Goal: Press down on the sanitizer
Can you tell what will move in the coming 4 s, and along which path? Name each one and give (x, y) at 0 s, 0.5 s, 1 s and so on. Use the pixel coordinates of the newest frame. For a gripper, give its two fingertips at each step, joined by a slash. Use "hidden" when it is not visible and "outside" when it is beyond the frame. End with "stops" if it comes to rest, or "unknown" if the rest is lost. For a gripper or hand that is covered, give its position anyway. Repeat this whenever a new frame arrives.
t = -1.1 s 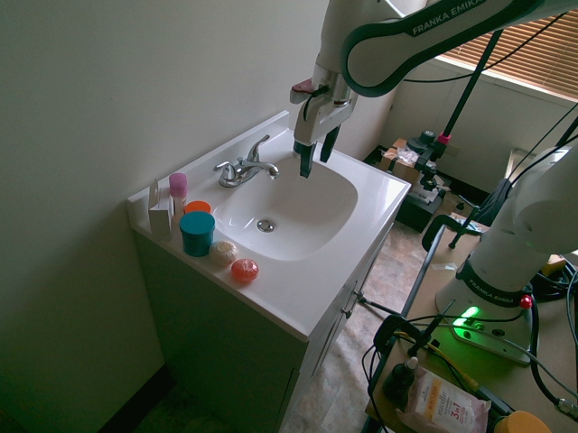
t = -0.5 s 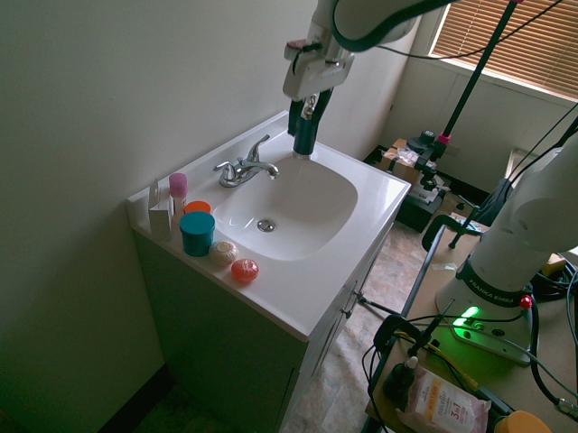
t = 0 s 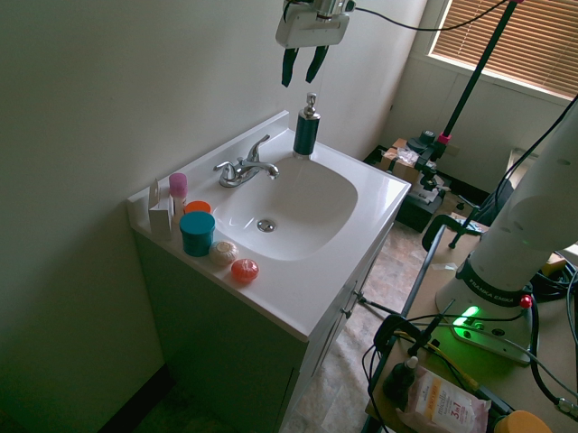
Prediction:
robot gripper: (285, 87)/(308, 82) (294, 86)/(308, 83) (307, 86)/(313, 85) (313, 97)/(316, 97) (312, 92)/(316, 93) (312, 96)/(315, 96) (312, 94)/(316, 94) (312, 92)/(317, 91) (312, 90)/(318, 89)

